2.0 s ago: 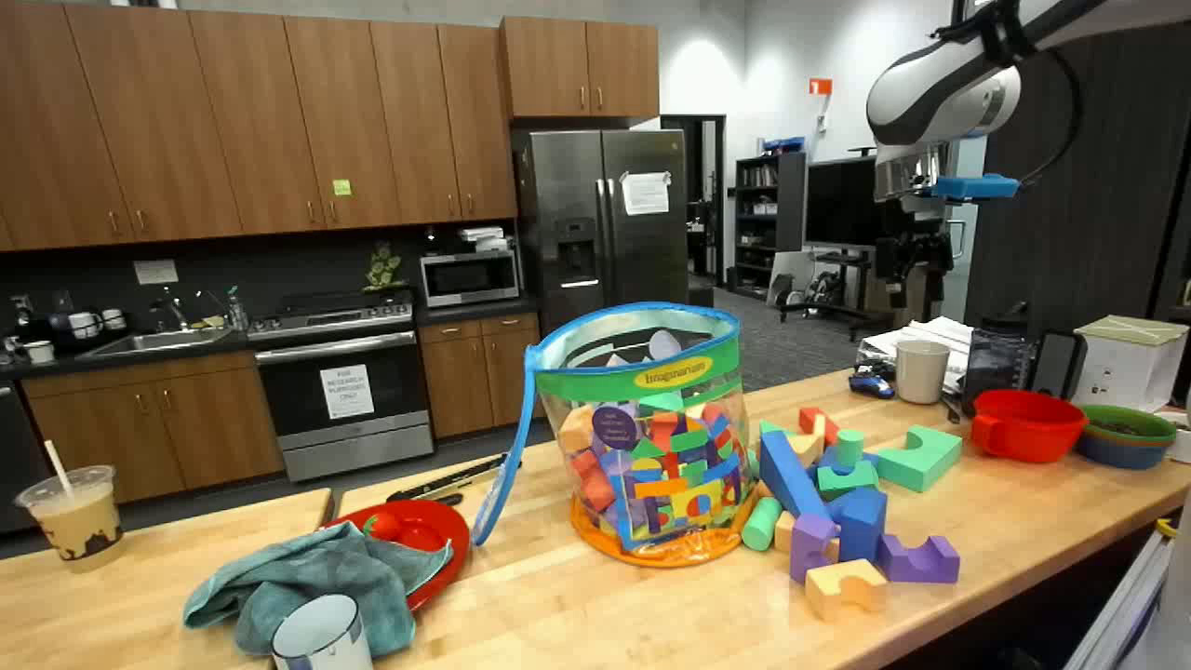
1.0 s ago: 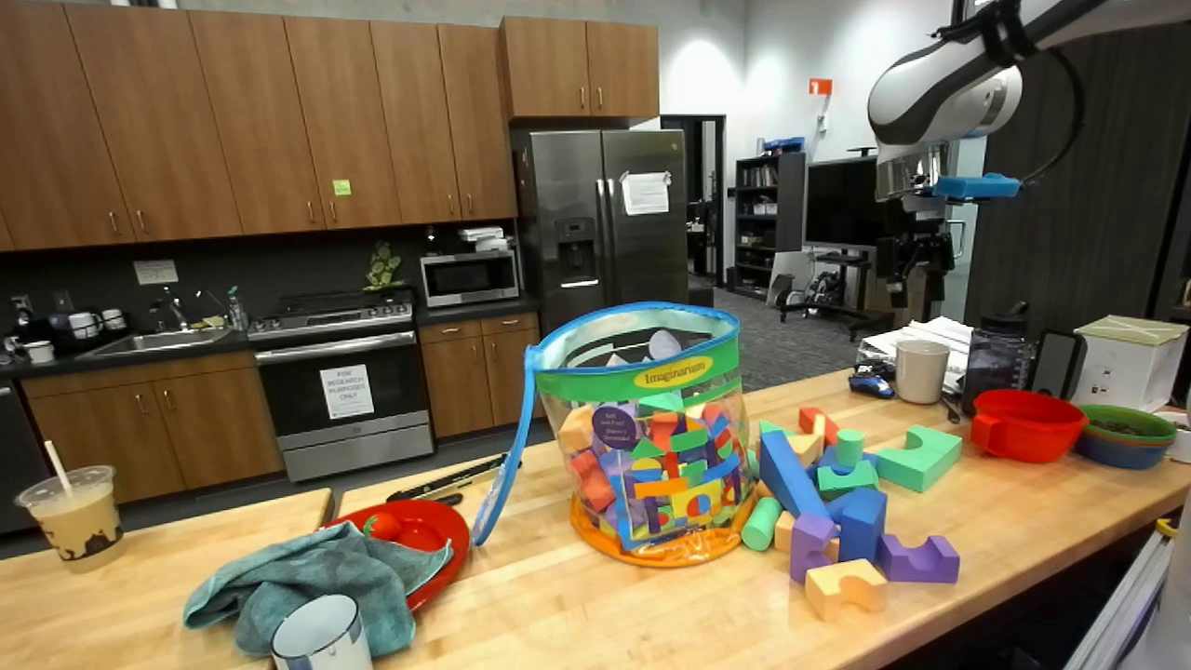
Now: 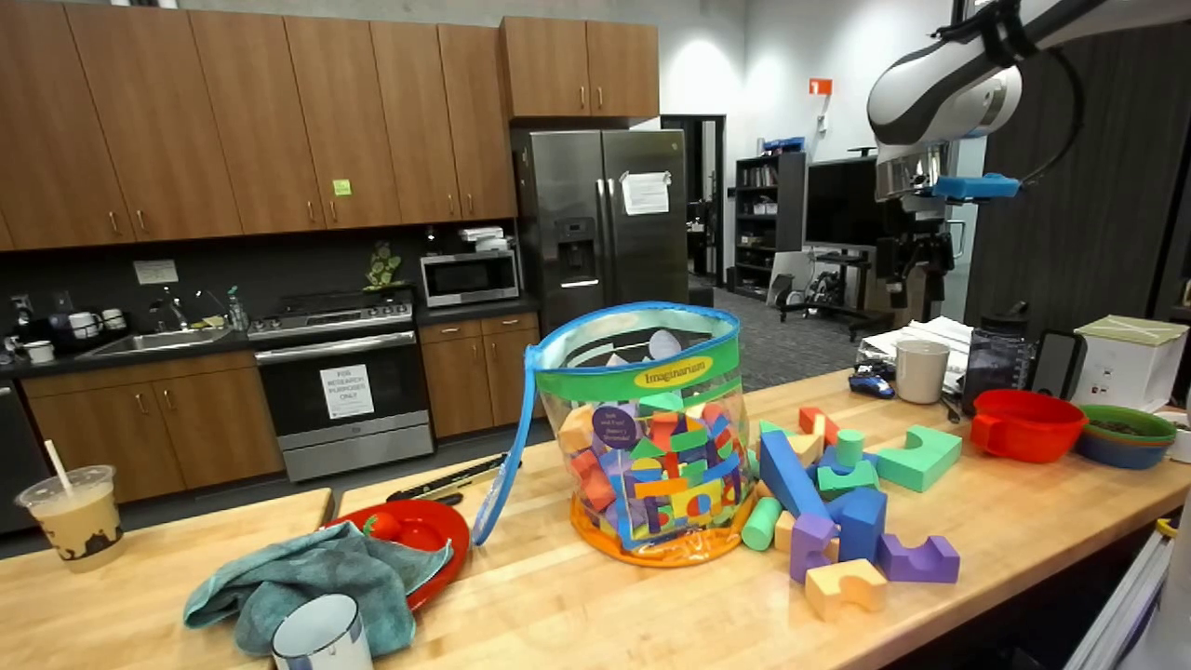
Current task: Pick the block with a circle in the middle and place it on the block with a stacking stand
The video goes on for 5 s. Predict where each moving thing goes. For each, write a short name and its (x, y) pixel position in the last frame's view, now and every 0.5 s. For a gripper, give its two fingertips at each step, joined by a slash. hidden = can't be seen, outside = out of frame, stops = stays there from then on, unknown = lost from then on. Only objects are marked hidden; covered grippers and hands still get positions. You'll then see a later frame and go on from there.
gripper: (934, 303)/(901, 310) (927, 315)/(882, 327) (891, 311)/(838, 327) (884, 313)/(831, 328) (869, 320)/(814, 336) (874, 352)/(813, 368) (903, 344)/(838, 360) (923, 333)/(856, 344) stops

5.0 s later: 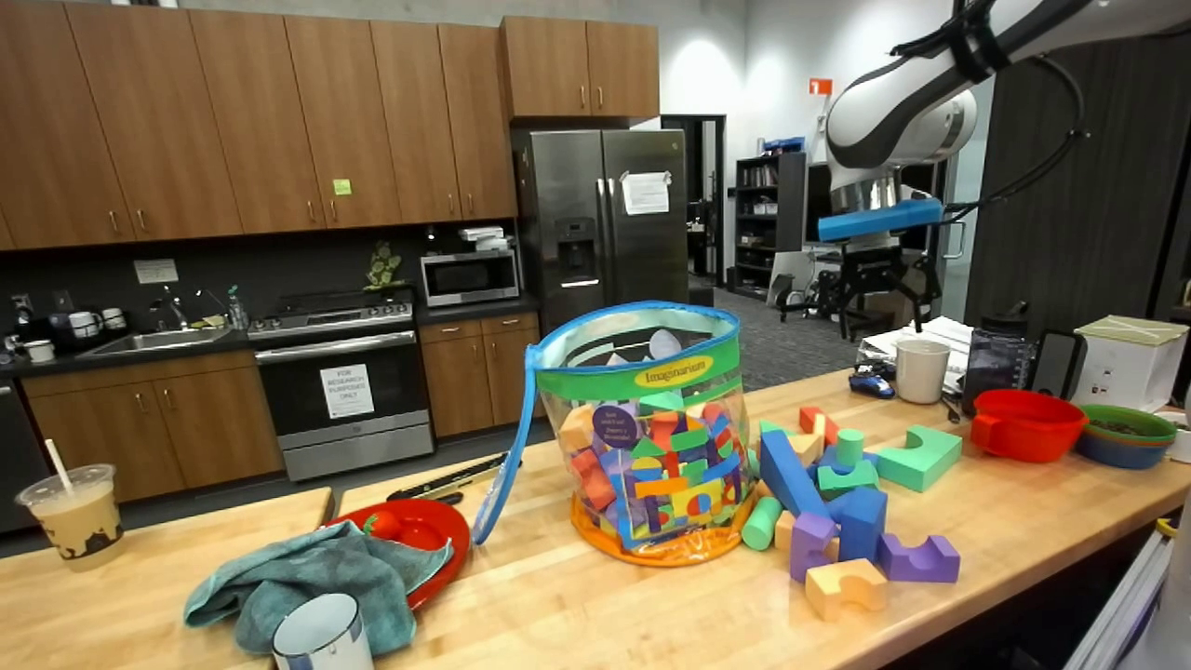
gripper: (915, 335)/(848, 341) (914, 336)/(847, 341) (909, 345)/(842, 350) (932, 391)/(863, 398) (926, 413)/(860, 419) (929, 439)/(865, 449) (915, 449)/(854, 459) (903, 458)/(843, 467) (900, 462)/(841, 472) (899, 462)/(840, 472) (893, 455)/(839, 470)

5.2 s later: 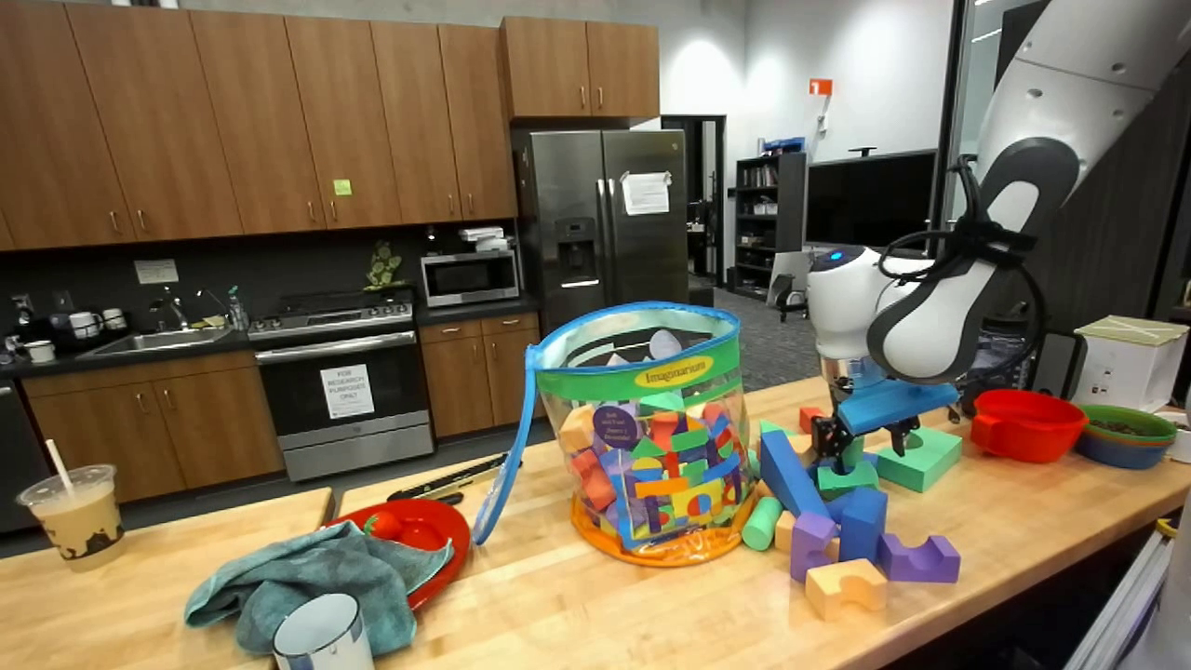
gripper: (894, 454)/(841, 470) (895, 456)/(841, 472) (914, 461)/(856, 480) (921, 448)/(862, 470) (920, 443)/(861, 464) (905, 440)/(846, 457) (865, 428)/(805, 436) (875, 414)/(818, 427) (880, 409)/(825, 424) (870, 407)/(816, 420) (857, 431)/(803, 439)

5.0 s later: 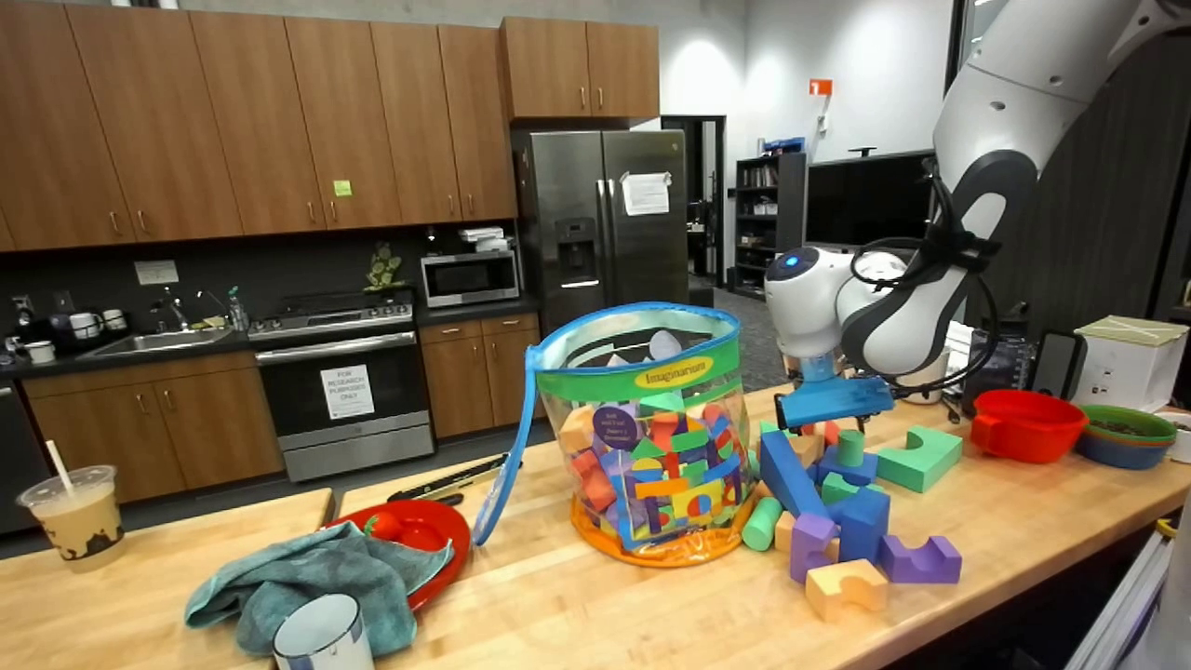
orange block with circular hole: (819, 435) (819, 435) (819, 435) (820, 435) (823, 435) (826, 435) (825, 433) (832, 405) (855, 403) (880, 408) (884, 415)
gripper: (857, 431)/(803, 439) (852, 434)/(800, 443) (851, 426)/(800, 437) (847, 423)/(796, 435) (841, 429)/(801, 439) (825, 435)/(813, 437) (824, 433)/(814, 436) (826, 400)/(816, 403) (857, 390)/(847, 394) (873, 403)/(864, 409) (874, 411)/(865, 417)

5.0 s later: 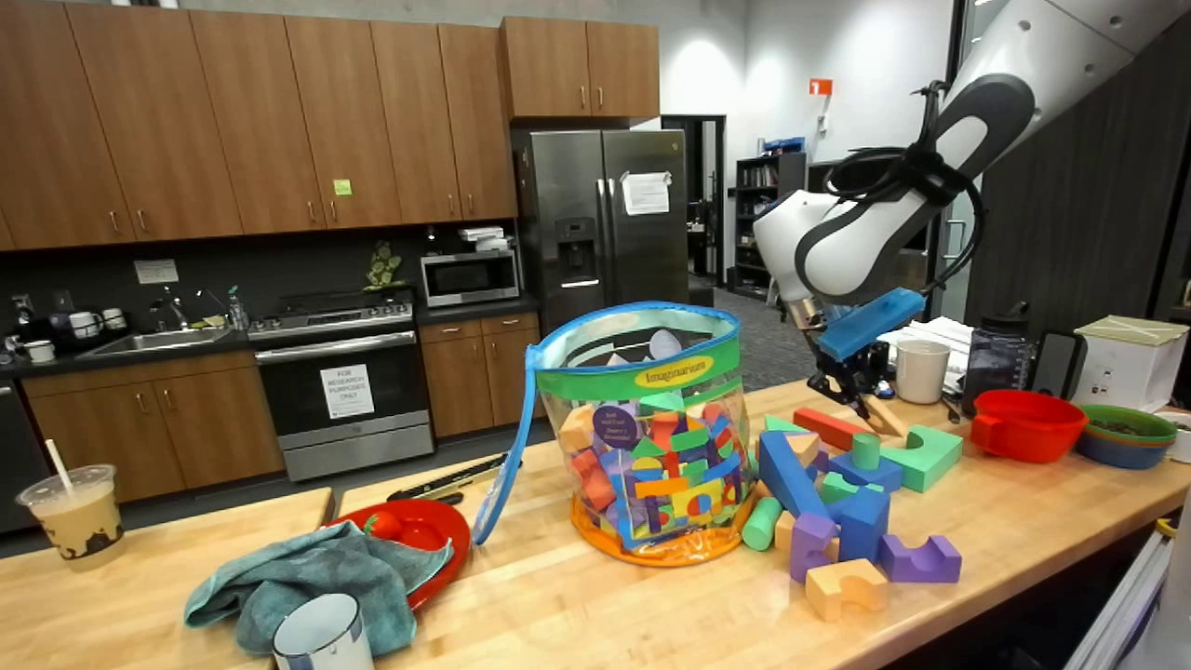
orange block with circular hole: (884, 415) (894, 417) (895, 422) (884, 429) (878, 429) (875, 425) (872, 428) (869, 431) (865, 431) (896, 461) (917, 485)
gripper: (874, 411)/(865, 417) (888, 412)/(880, 419) (886, 415)/(878, 422) (872, 425)/(862, 431) (870, 425)/(861, 431) (861, 415)/(852, 421) (859, 418)/(850, 424) (861, 425)/(852, 431) (864, 418)/(842, 433) (867, 401)/(825, 430) (866, 397)/(822, 426)

